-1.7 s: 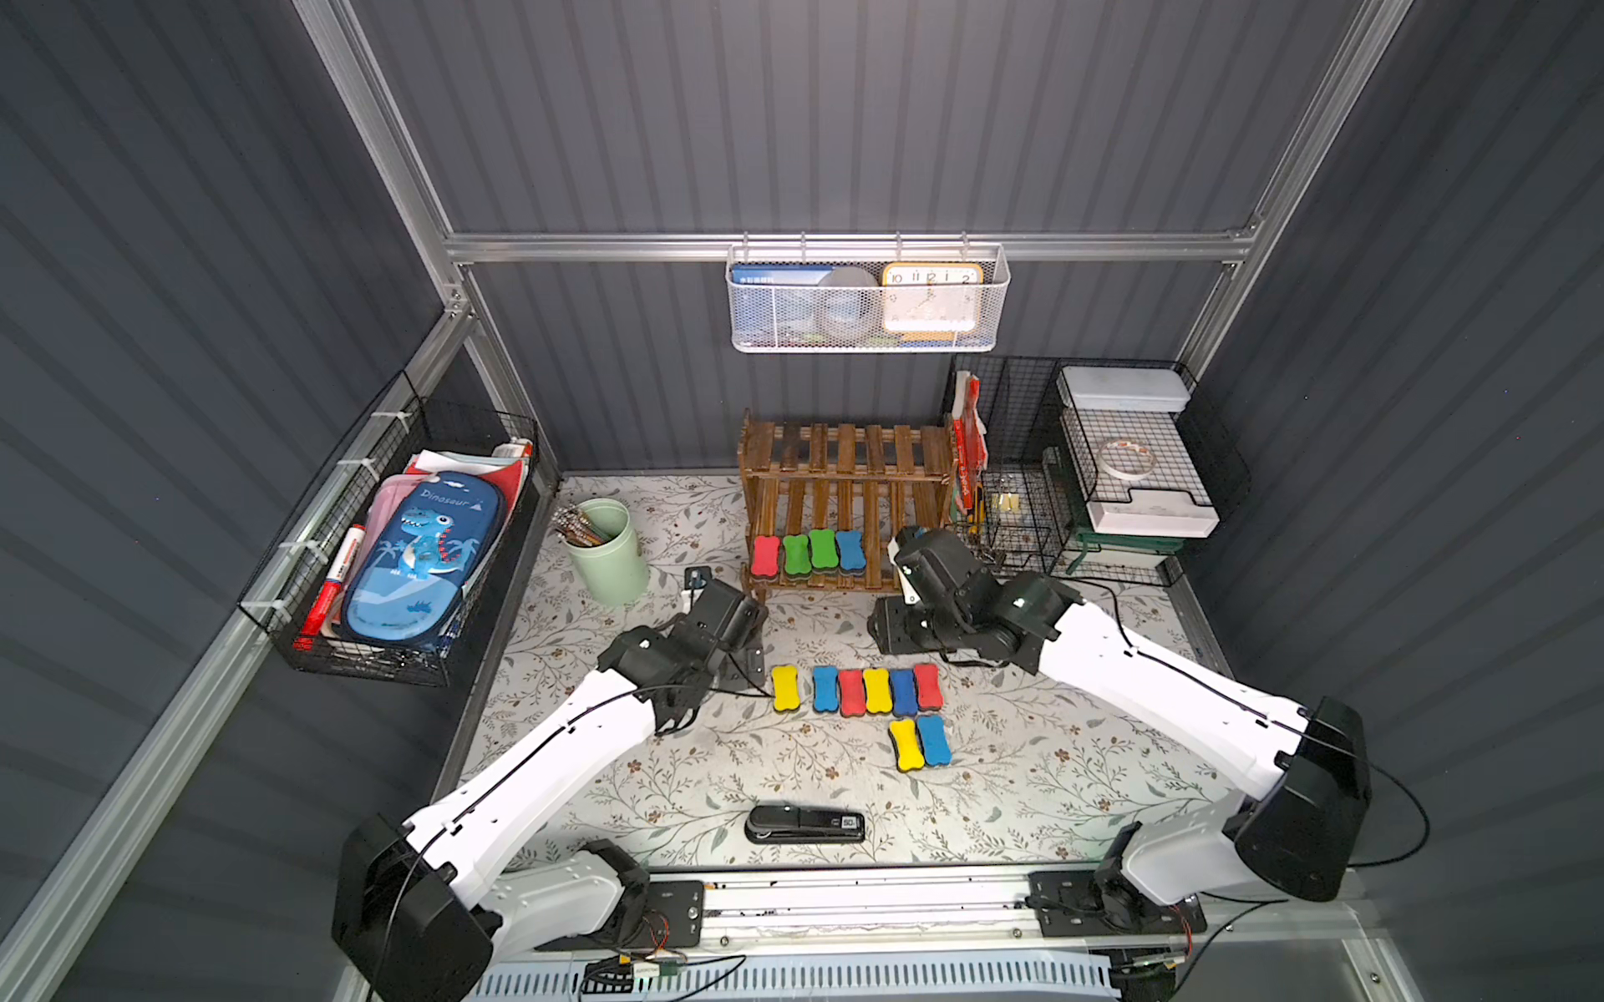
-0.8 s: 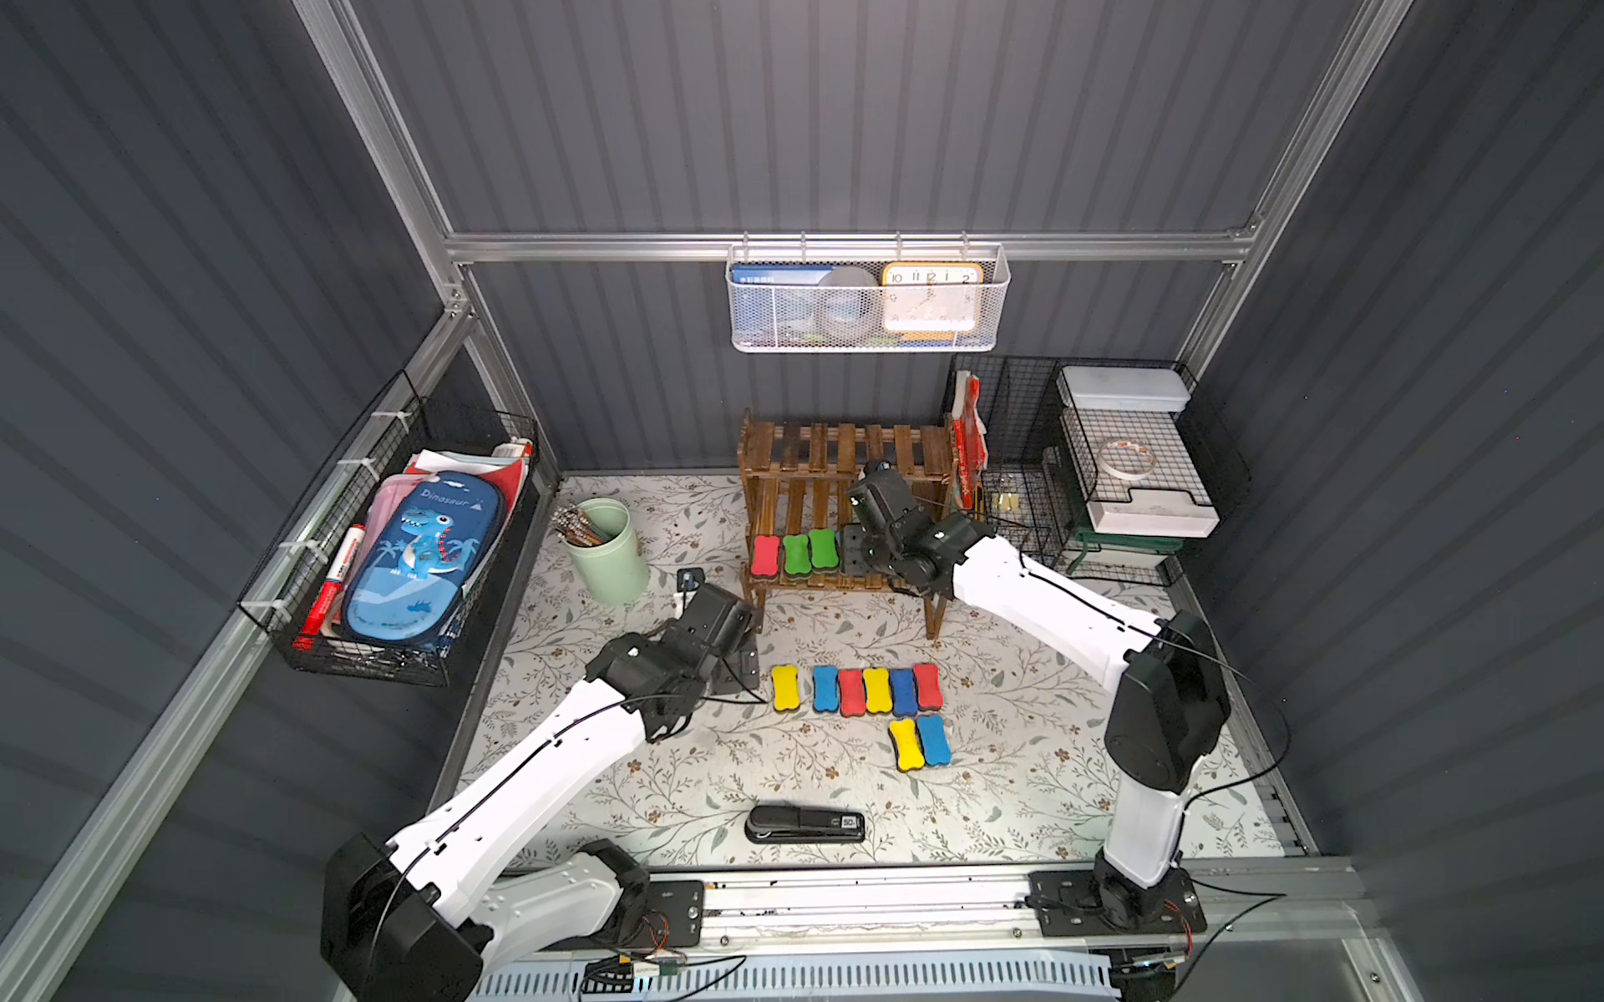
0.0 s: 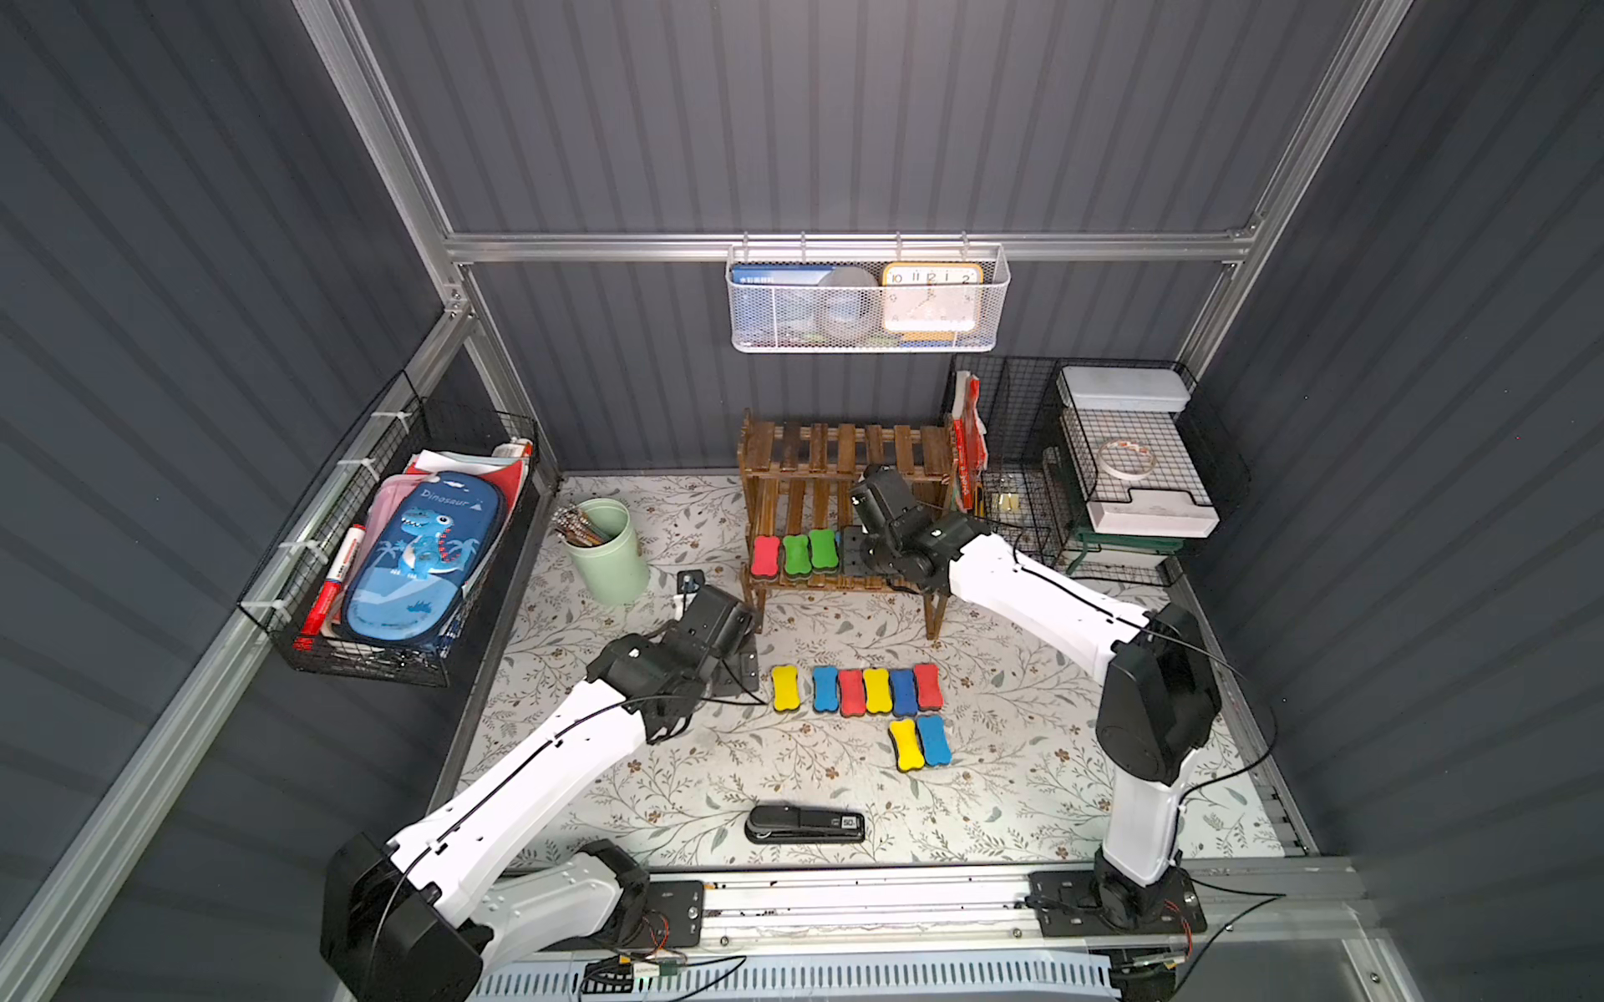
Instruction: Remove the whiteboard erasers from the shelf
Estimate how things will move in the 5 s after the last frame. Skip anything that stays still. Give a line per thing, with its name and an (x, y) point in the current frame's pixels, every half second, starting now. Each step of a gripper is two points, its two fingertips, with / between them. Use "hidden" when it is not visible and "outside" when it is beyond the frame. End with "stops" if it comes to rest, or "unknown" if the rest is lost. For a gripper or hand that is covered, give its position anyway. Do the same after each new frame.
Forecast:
blue eraser: (850, 549) (850, 549) (850, 549) (850, 549) (850, 549) (851, 547) (866, 589) (887, 679) (882, 729) stops
robot's right gripper: (840, 551)/(869, 549) (852, 546)/(880, 545) (838, 542)/(868, 540) (837, 547)/(865, 545) (840, 553)/(862, 551) (846, 551)/(860, 550) (868, 553)/(868, 553) (895, 672)/(895, 672) (890, 726)/(890, 726) (886, 719)/(886, 719) (876, 716)/(884, 719)

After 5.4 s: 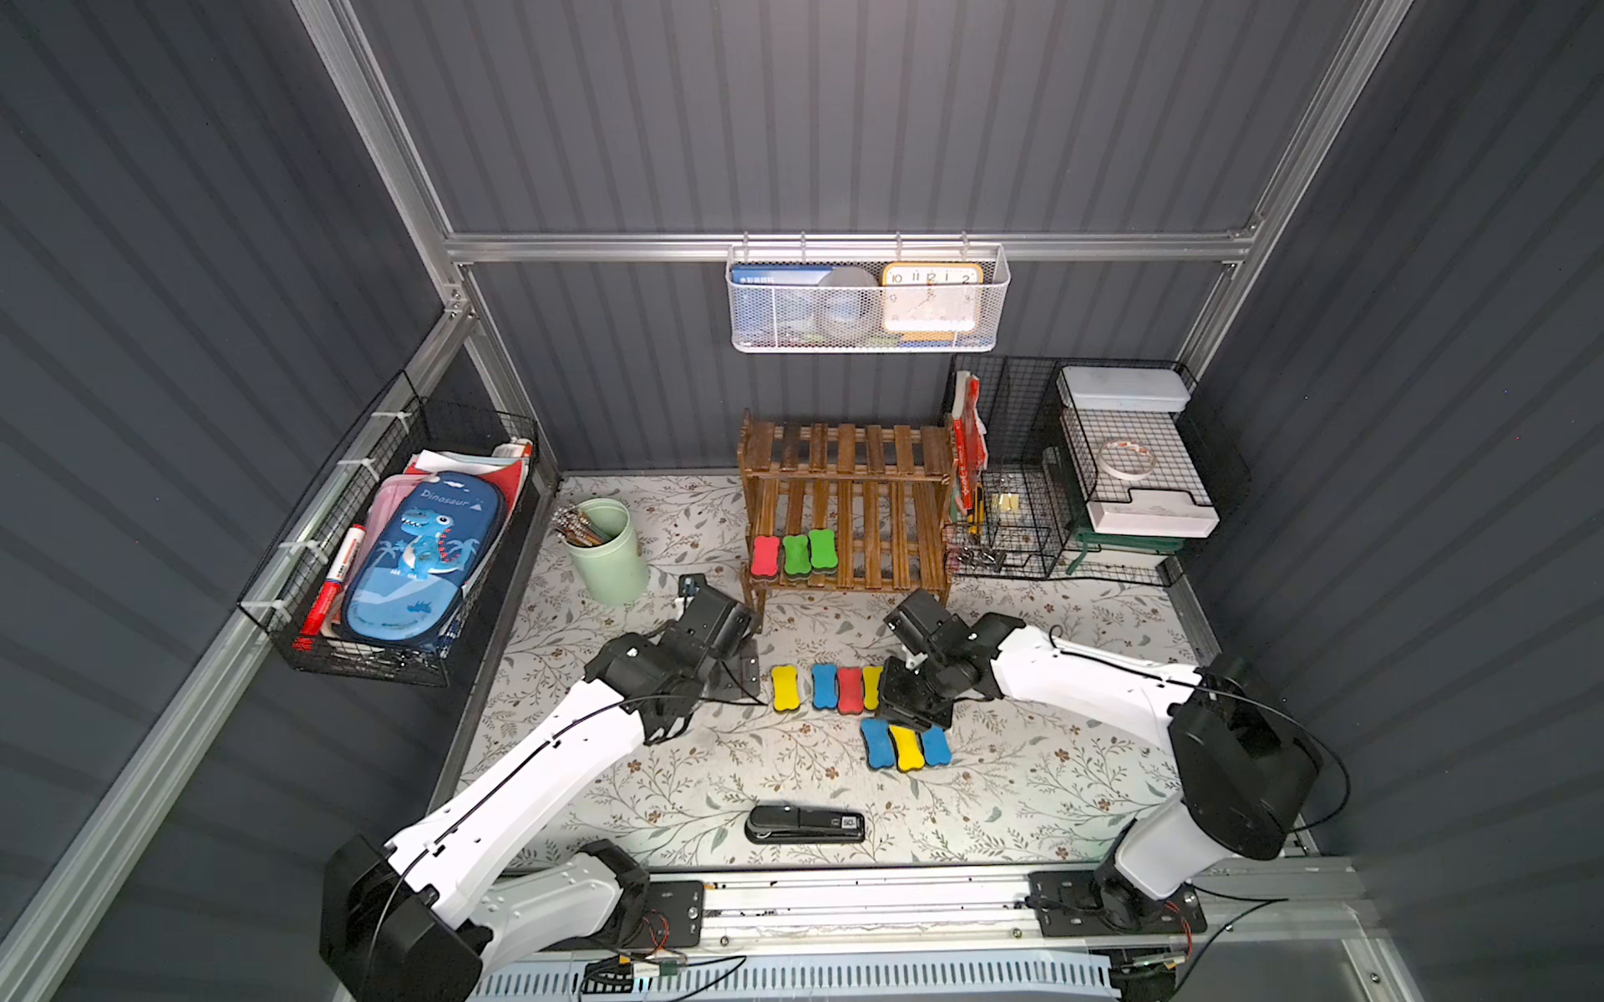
green eraser: (822, 549) hidden hidden hidden hidden hidden hidden hidden hidden hidden (785, 757)
robot's left gripper: (676, 669)/(744, 664) (749, 597)/(812, 604) (812, 564)/(856, 575) (817, 547)/(856, 558) (815, 549)/(853, 560) (819, 548)/(854, 558) (823, 548)/(846, 556) (819, 553)/(842, 560) (805, 647)/(828, 655) (823, 728)/(843, 735) (834, 739)/(853, 746)
robot's right gripper: (877, 714)/(887, 718) (901, 653)/(911, 655) (947, 644)/(957, 648) (958, 645)/(968, 649) (965, 643)/(975, 648) (972, 643)/(982, 647) (974, 642)/(983, 647) (975, 641)/(985, 646) (976, 637)/(986, 642) (981, 638)/(991, 643) (994, 634)/(1003, 639)

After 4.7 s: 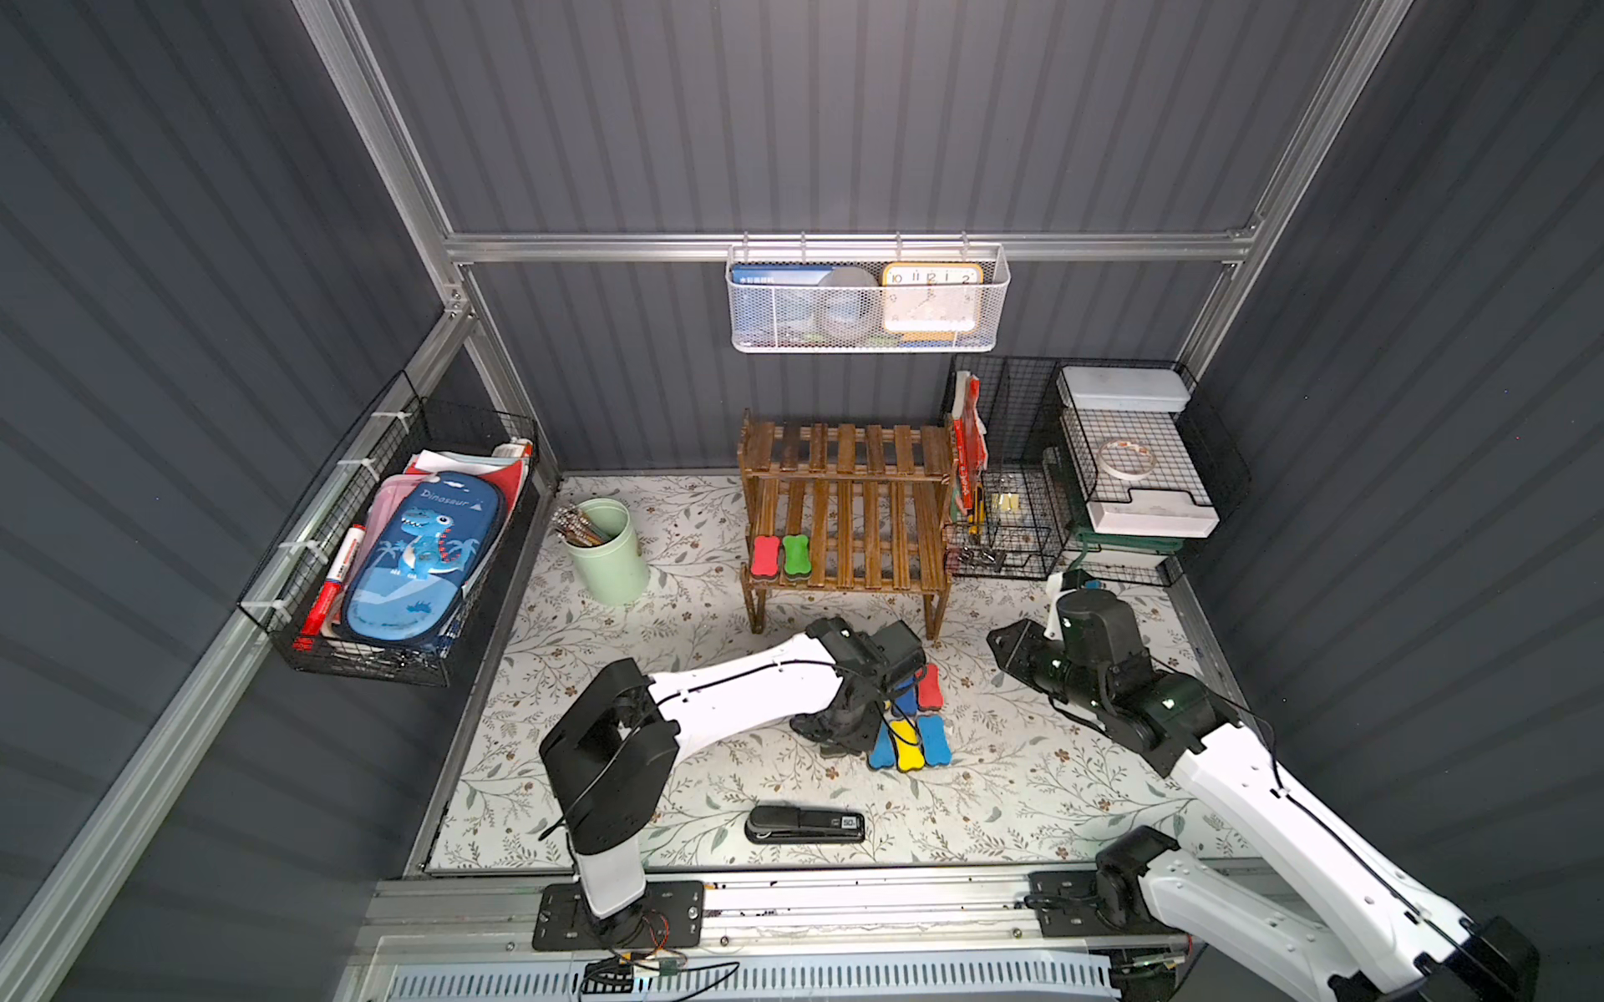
green eraser: hidden (785, 757) (785, 757) (785, 757) (785, 757) (780, 761) hidden hidden (827, 777) stops
robot's left gripper: (830, 735)/(849, 742) (837, 735)/(859, 743) (781, 734)/(834, 748) (751, 750)/(815, 755) (752, 755)/(816, 764) (760, 751)/(807, 765) (781, 742)/(824, 766) (815, 732)/(851, 773) (836, 739)/(861, 788) (827, 713)/(857, 757) (823, 751)/(824, 753)
robot's right gripper: (990, 636)/(999, 641) (996, 633)/(1006, 639) (965, 652)/(978, 657) (963, 656)/(976, 661) (971, 656)/(985, 661) (974, 655)/(989, 660) stops

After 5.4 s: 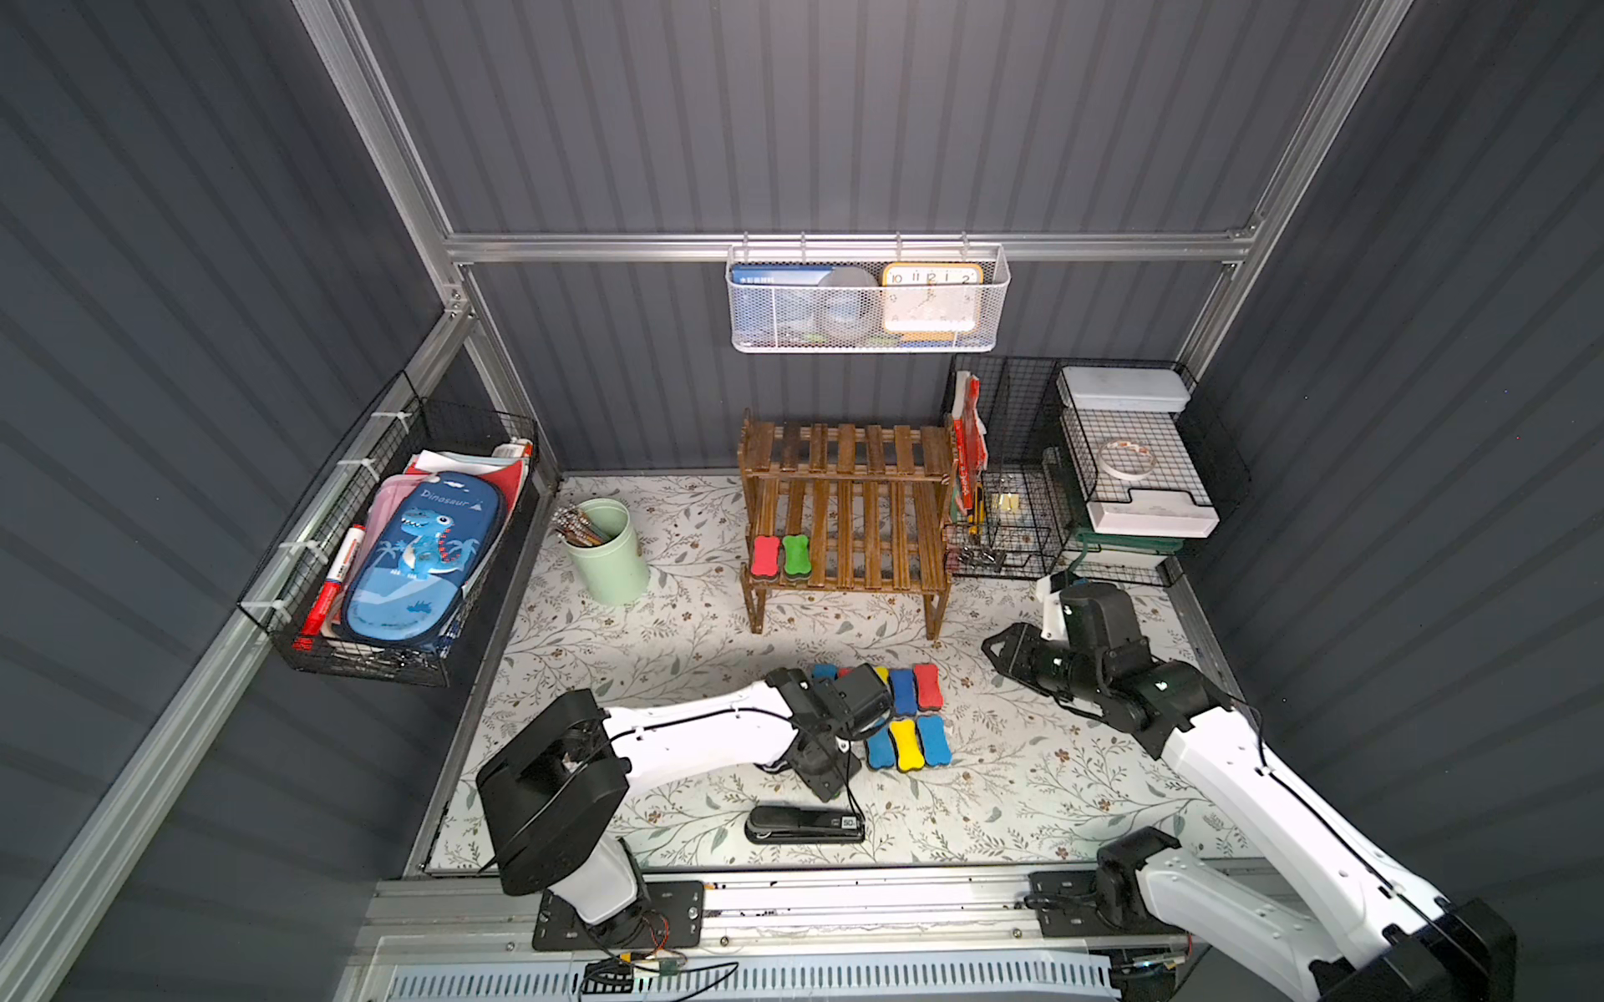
robot's left gripper: (826, 769)/(826, 769) (840, 763)/(840, 763) (854, 739)/(854, 739) (843, 672)/(887, 703) (754, 565)/(805, 577) (775, 560)/(820, 571) (784, 553)/(823, 564) (789, 557)/(815, 565) (809, 553)/(827, 560) (792, 633)/(806, 636) (749, 609)/(801, 619)

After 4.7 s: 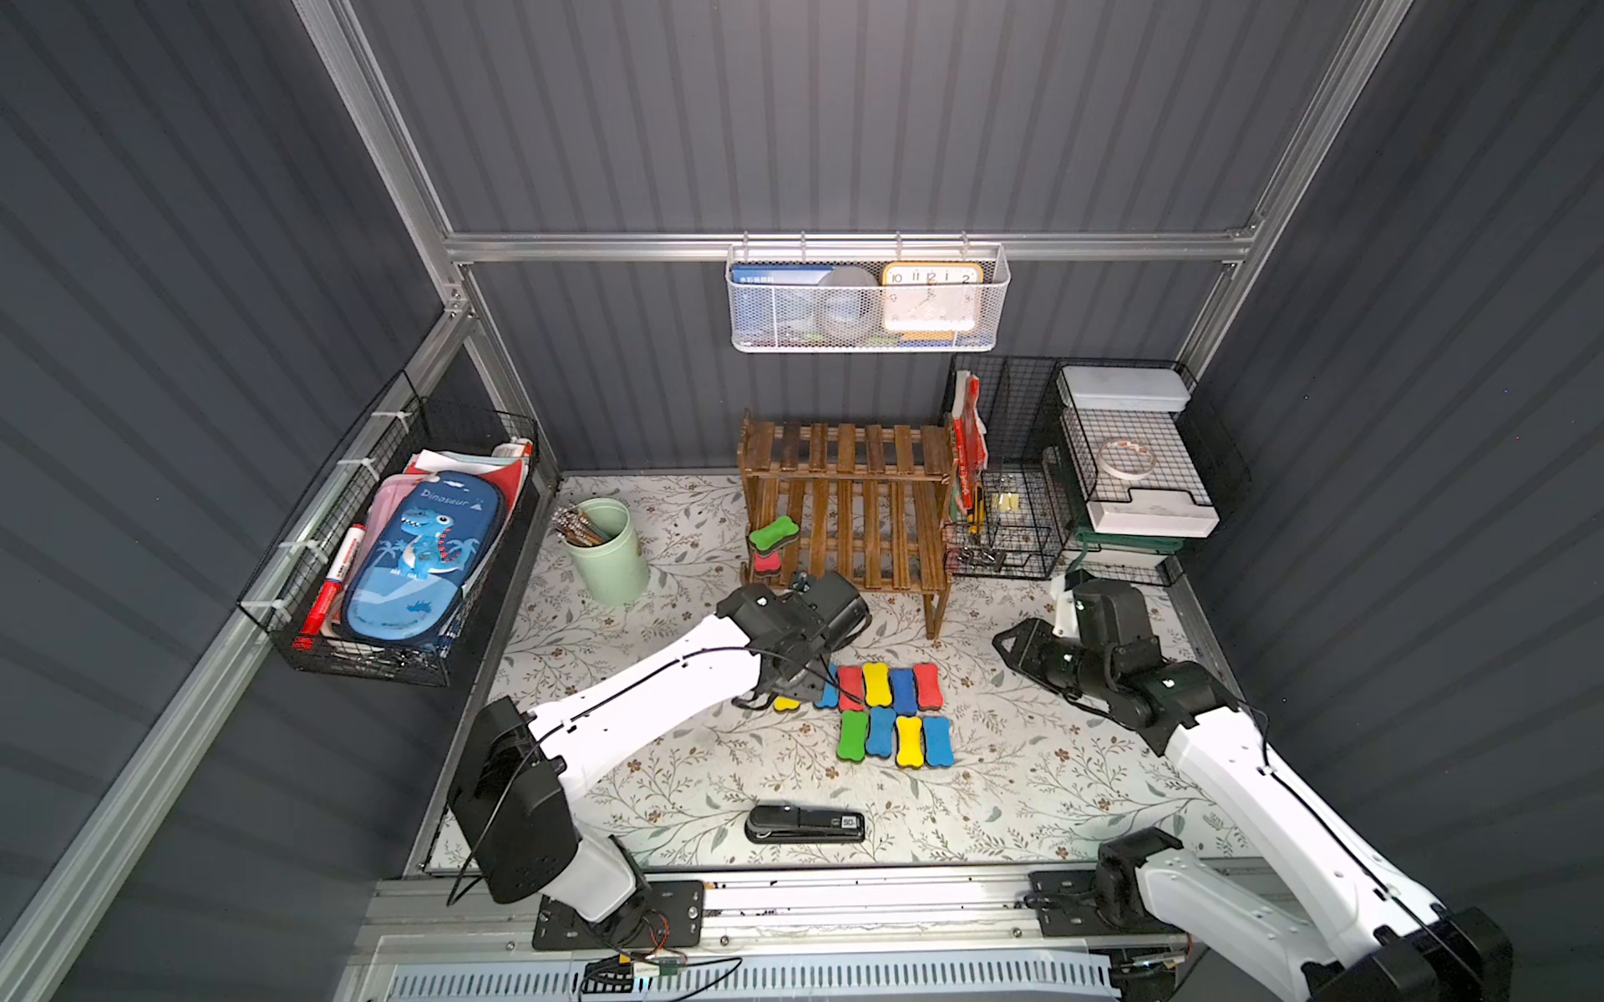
robot's left gripper: (775, 671)/(798, 676) (748, 579)/(809, 599) (763, 556)/(815, 588) (749, 531)/(797, 558) (749, 537)/(797, 565) (751, 532)/(792, 556) (757, 540)/(785, 556) (751, 536)/(784, 555) (757, 537)/(777, 548) (756, 533)/(775, 543) (751, 549)/(773, 554)

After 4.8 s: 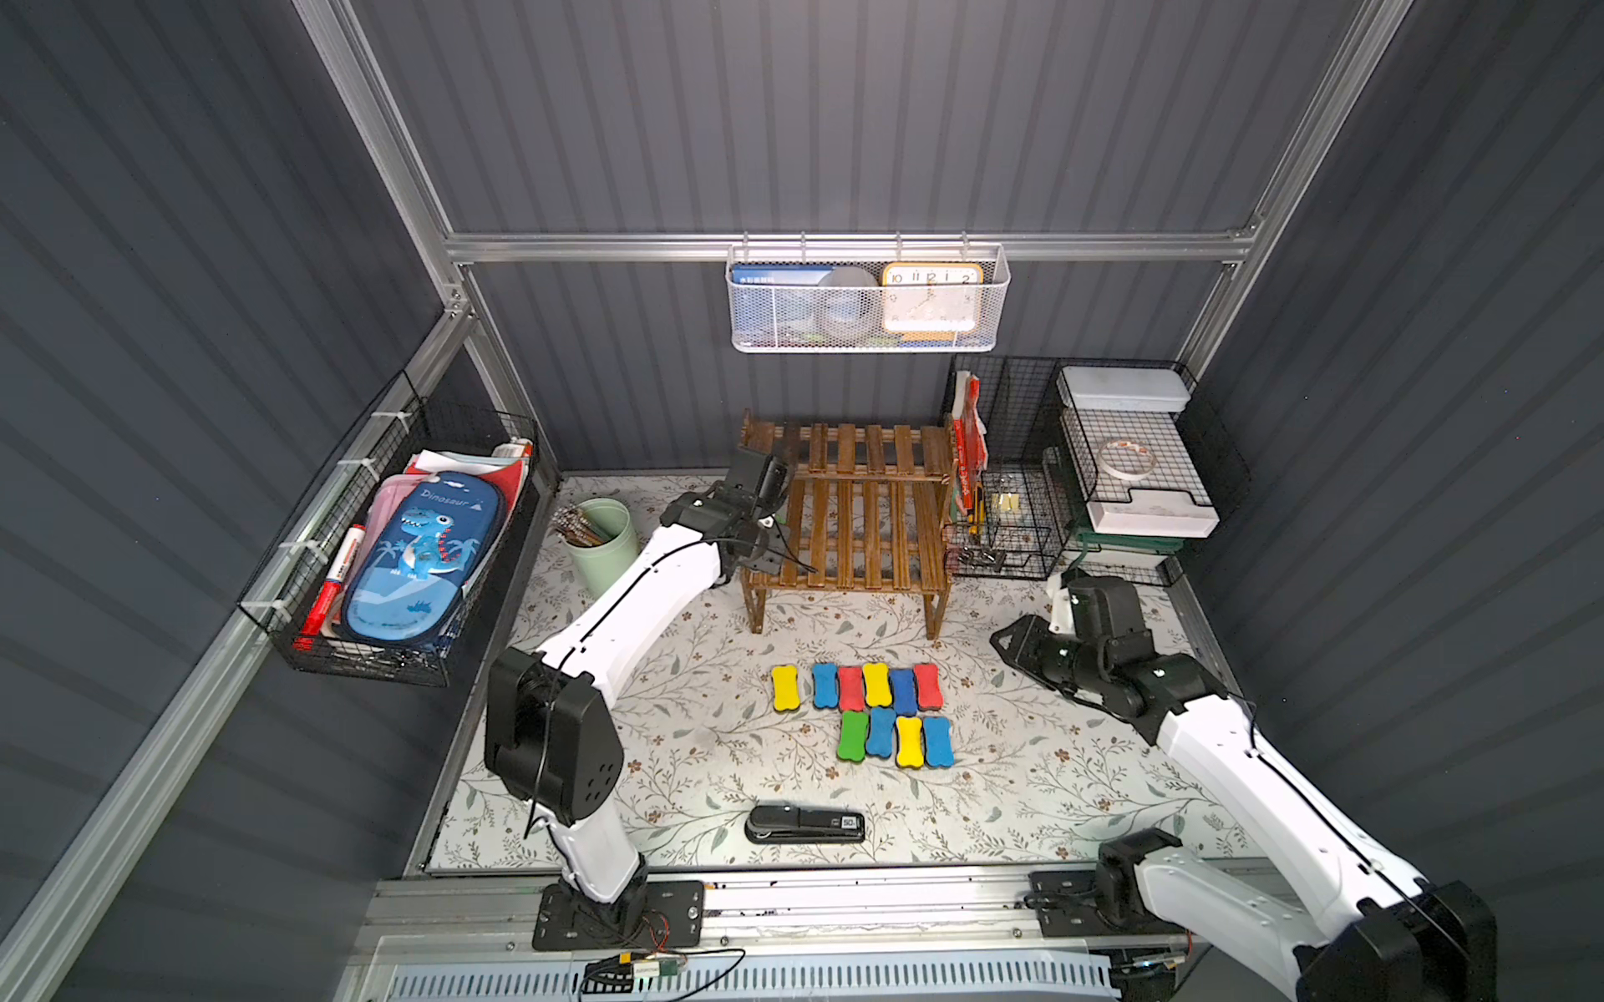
robot's left gripper: (750, 541)/(770, 547) (770, 658)/(793, 661) (780, 734)/(802, 733) (793, 749)/(814, 747) (808, 742)/(828, 740) (803, 744)/(835, 742) (804, 708)/(850, 708) (736, 583)/(803, 596) (733, 547)/(785, 562) (749, 550)/(789, 563) (755, 550)/(781, 559)

